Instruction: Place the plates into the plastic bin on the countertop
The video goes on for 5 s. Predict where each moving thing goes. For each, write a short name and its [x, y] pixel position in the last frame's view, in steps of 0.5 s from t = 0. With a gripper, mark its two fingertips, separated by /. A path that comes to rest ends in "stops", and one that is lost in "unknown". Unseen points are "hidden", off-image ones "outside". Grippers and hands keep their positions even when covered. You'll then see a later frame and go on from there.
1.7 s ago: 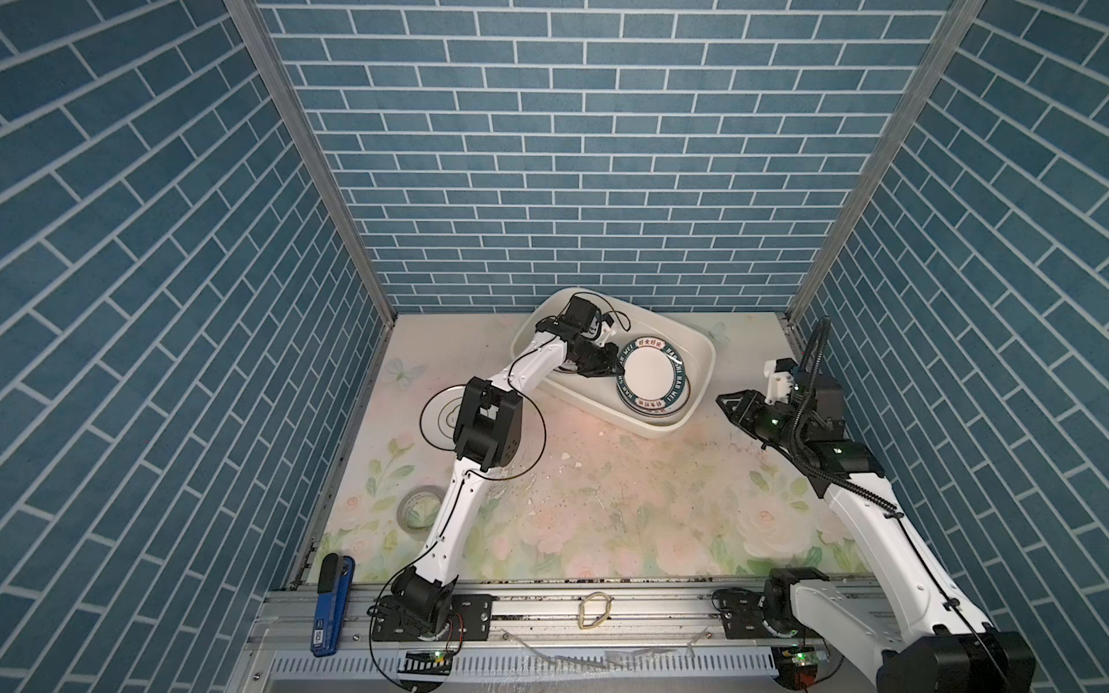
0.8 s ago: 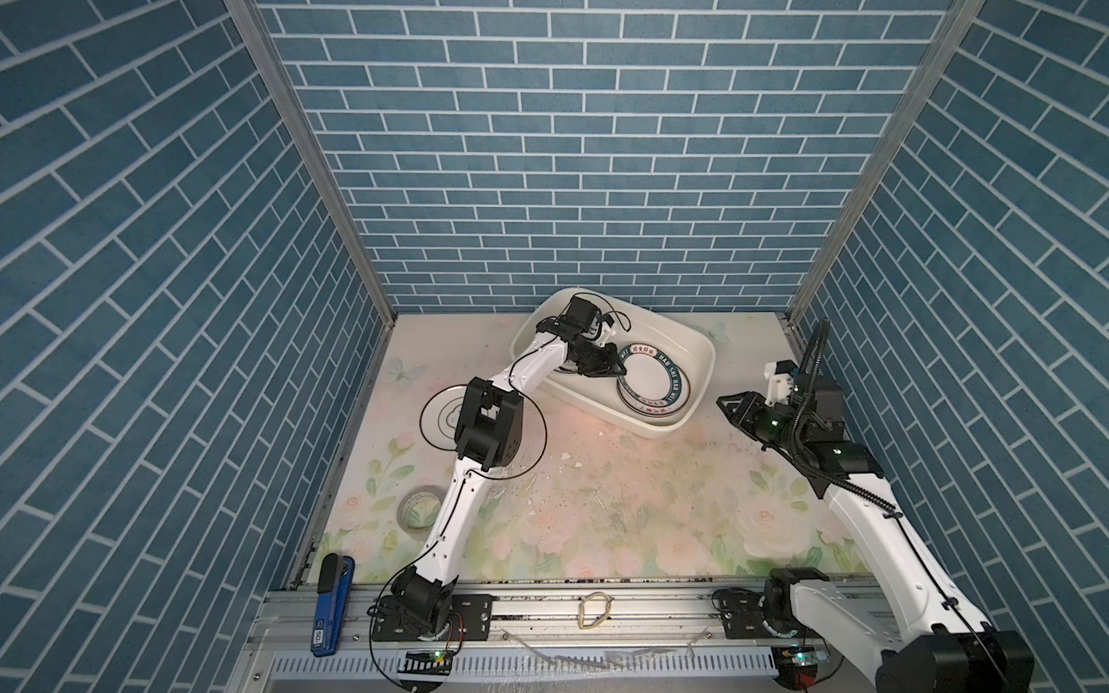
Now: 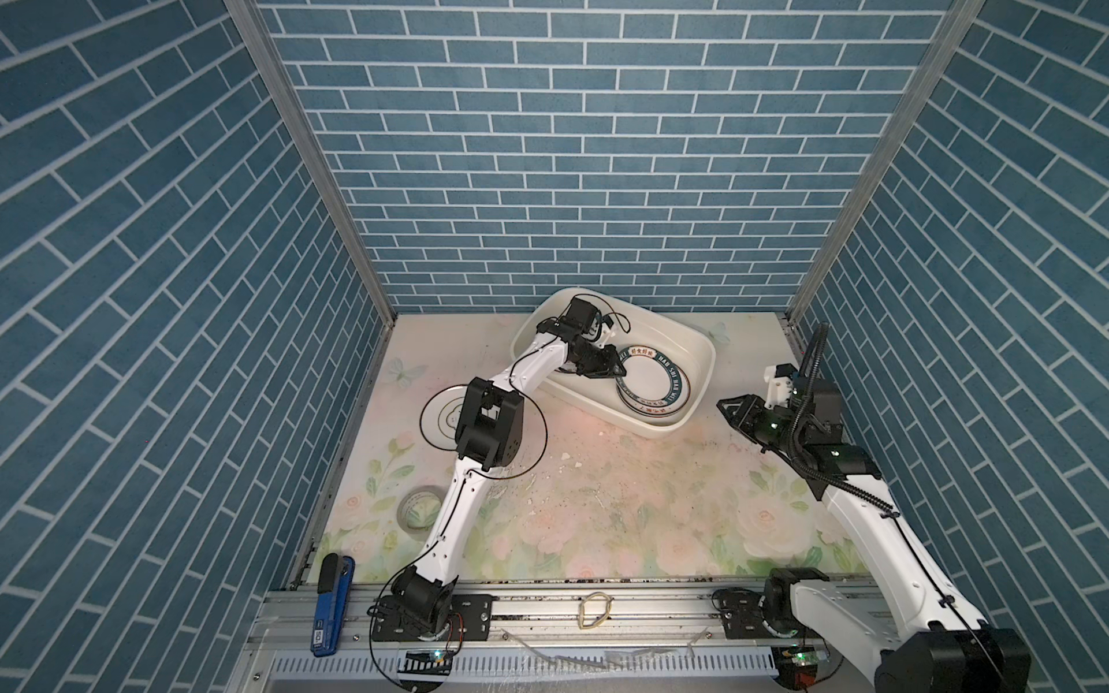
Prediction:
robot's left gripper: [617, 374]/[625, 373] [617, 379]/[628, 378] [617, 381]/[631, 380] [612, 383]/[635, 382] [606, 364]/[633, 368] [556, 310]/[591, 322] [433, 356]/[473, 358] [408, 382]/[447, 380] [421, 394]/[453, 390] [419, 399]/[451, 395] [423, 407]/[453, 403]
robot's right gripper: [720, 403]/[727, 408] [720, 404]/[728, 410] [721, 404]/[728, 410] [721, 405]/[728, 410] [722, 404]/[730, 410] [721, 378]/[731, 384] [673, 383]/[683, 387] [629, 393]/[639, 396] stops

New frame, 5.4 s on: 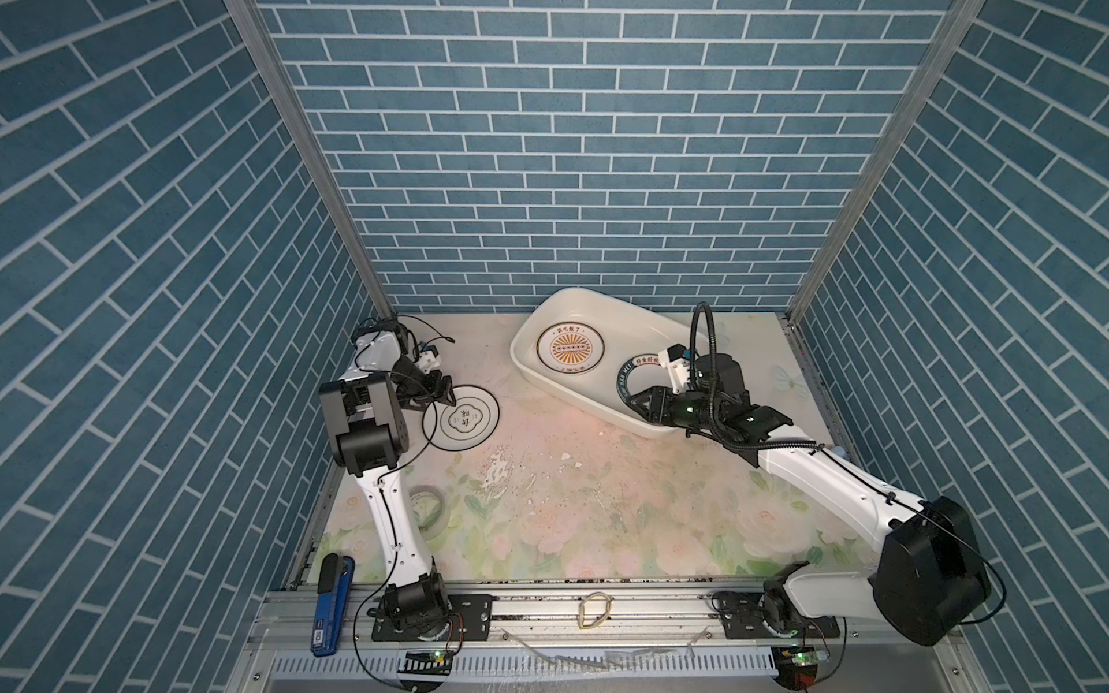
white plate with black characters: [461, 418] [483, 421] [505, 425] [520, 428] [527, 430] [531, 431] [536, 432] [540, 432] [541, 433] [535, 433] [529, 423]
robot's left gripper: [426, 409]/[454, 404] [440, 416]/[465, 411] [470, 416]/[492, 413] [489, 421]/[506, 418] [496, 424]/[508, 421] [500, 425]/[511, 420] [507, 426]/[513, 423] [510, 427]/[513, 426] [512, 425]/[513, 425] [504, 422]/[506, 421] [496, 413]/[497, 413]

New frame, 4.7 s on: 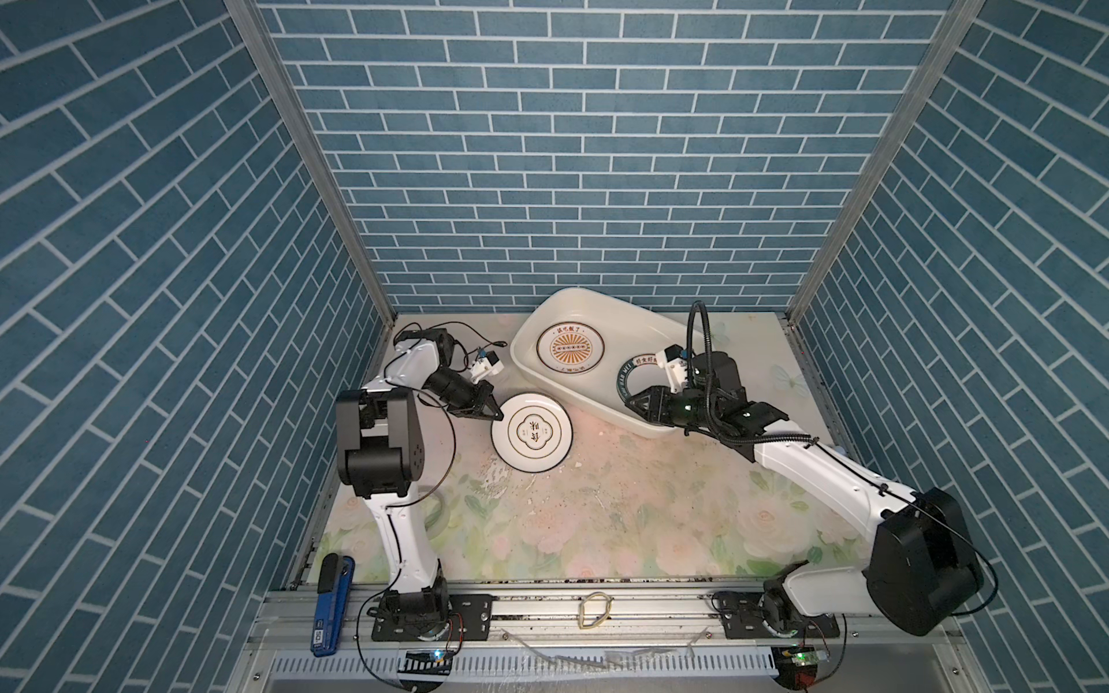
white plate with black characters: [532, 431] [527, 418] [544, 383] [574, 364] [603, 345] [629, 355] [644, 366] [650, 373] stops
robot's left gripper: [501, 419]/[502, 419] [494, 403]/[496, 403] [510, 354]/[512, 354] [555, 344]/[557, 345] [572, 335]/[574, 335] [602, 356]/[604, 356] [614, 358]/[616, 358] [622, 363]/[624, 363] stops
robot's right gripper: [627, 401]/[635, 403] [648, 388]/[656, 391] [661, 393]/[668, 396] [675, 399]/[682, 403] [682, 406]/[690, 409] stops

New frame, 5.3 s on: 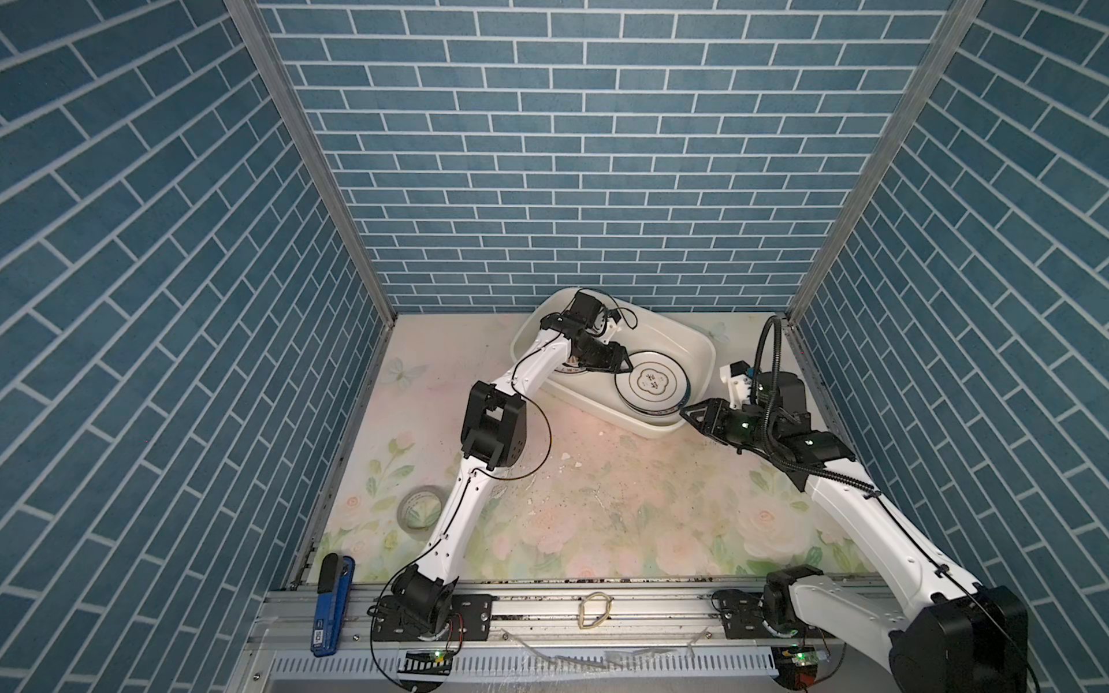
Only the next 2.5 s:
robot's left gripper: [615, 367]/[632, 369] [611, 369]/[631, 372] [573, 326]/[607, 336] [446, 384]/[487, 381] [416, 416]/[457, 409] [431, 424]/[472, 421]
robot's right gripper: [682, 411]/[690, 415] [684, 407]/[692, 412] [720, 387]/[745, 398] [759, 406]/[798, 427] [761, 420]/[802, 436] [756, 415]/[796, 428]

